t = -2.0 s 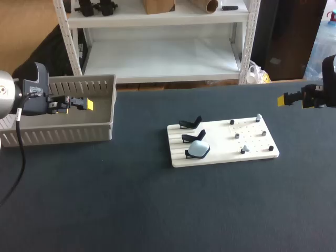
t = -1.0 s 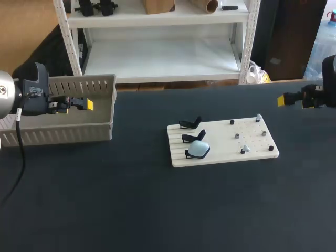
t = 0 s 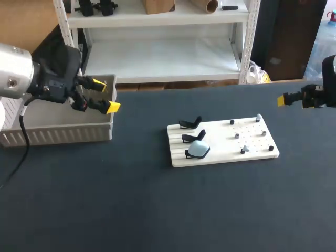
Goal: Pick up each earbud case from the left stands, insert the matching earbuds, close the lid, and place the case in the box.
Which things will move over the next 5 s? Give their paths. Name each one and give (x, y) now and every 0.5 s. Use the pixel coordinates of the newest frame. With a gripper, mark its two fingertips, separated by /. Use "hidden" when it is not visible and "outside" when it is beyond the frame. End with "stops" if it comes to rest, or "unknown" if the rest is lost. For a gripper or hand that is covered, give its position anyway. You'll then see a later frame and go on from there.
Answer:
robot's left gripper: (104, 88)/(117, 106) (132, 105)/(135, 128) (158, 117)/(158, 141) (174, 129)/(175, 152) (180, 140)/(181, 154) (187, 139)/(189, 153) (191, 142)/(192, 153) (193, 141)/(195, 154) (195, 142)/(197, 153) (196, 142)/(198, 153) (196, 143)/(197, 149)

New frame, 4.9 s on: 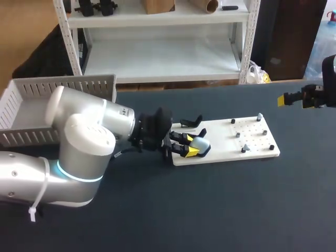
light blue earbud case: (200, 145) (194, 130) (190, 122) stops
robot's left gripper: (196, 145)/(197, 151) (192, 130)/(192, 136) (188, 122)/(188, 128) (188, 122)/(188, 128) (193, 124)/(193, 130) (193, 124)/(194, 130) (190, 123)/(191, 129) stops
robot's right gripper: (280, 103)/(303, 105) (280, 103)/(303, 105) (280, 103)/(303, 105) (280, 103)/(303, 105) (270, 104)/(292, 104) (256, 121)/(277, 116) (231, 130)/(252, 123) (212, 133)/(234, 126) (201, 134)/(223, 126) (195, 132)/(217, 125) (194, 129)/(216, 123)

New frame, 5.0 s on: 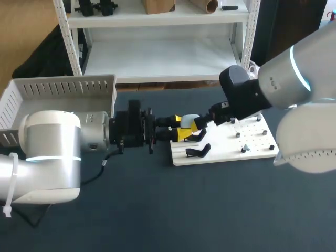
robot's right gripper: (194, 129)/(216, 123) (194, 125)/(217, 120) (200, 106)/(222, 99) (244, 101)/(269, 94) (253, 111)/(275, 102) (256, 118)/(271, 111) (257, 119)/(269, 113) (257, 119)/(268, 114) (258, 119)/(267, 115) (258, 119)/(266, 115) (260, 120)/(265, 117)

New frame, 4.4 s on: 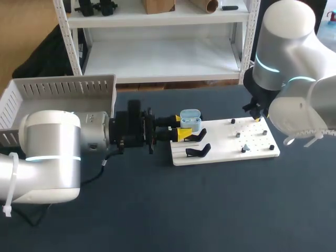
light blue earbud: (261, 116) (261, 114) (262, 111) (262, 109) (247, 111) (229, 115) (220, 110) (217, 110) (214, 112) (211, 111) (197, 109)
robot's right gripper: (258, 119)/(266, 115) (259, 120)/(266, 116) (260, 119)/(265, 116) (260, 113)/(265, 110) (248, 115)/(254, 113) (222, 119)/(228, 116) (220, 114)/(227, 111) (213, 115)/(220, 114) (212, 114)/(219, 114) (208, 113)/(215, 114) (197, 111)/(203, 112)

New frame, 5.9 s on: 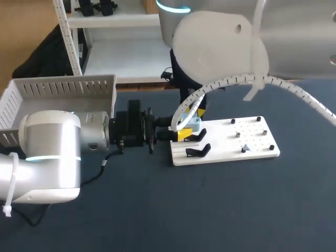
light blue earbud: (195, 114) (192, 115) (193, 117) (193, 119) (194, 120) stops
robot's right gripper: (194, 114)/(200, 115) (191, 115)/(198, 117) (191, 117)/(198, 118) (192, 117)/(198, 119) (193, 118)/(199, 119) (184, 115)/(199, 118) (213, 107)/(227, 111) (244, 125)/(259, 129) (246, 145)/(261, 151) (241, 148)/(255, 153) (243, 147)/(255, 151)

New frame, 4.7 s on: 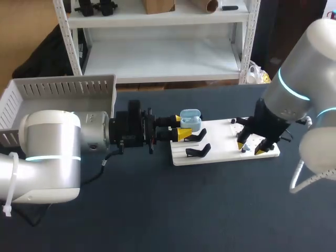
light blue earbud: (246, 148) (246, 148) (246, 148) (247, 148) (249, 141) (250, 126) (236, 108) (208, 107) (195, 107) (190, 108) (187, 110)
robot's right gripper: (242, 148)/(256, 152) (245, 146)/(254, 150) (244, 148)/(253, 151) (245, 149)/(250, 151) (246, 144)/(251, 146) (249, 126)/(255, 128) (234, 108)/(241, 109) (203, 108)/(210, 108) (191, 107)/(197, 107) (190, 109)/(196, 108) (181, 111)/(187, 110)

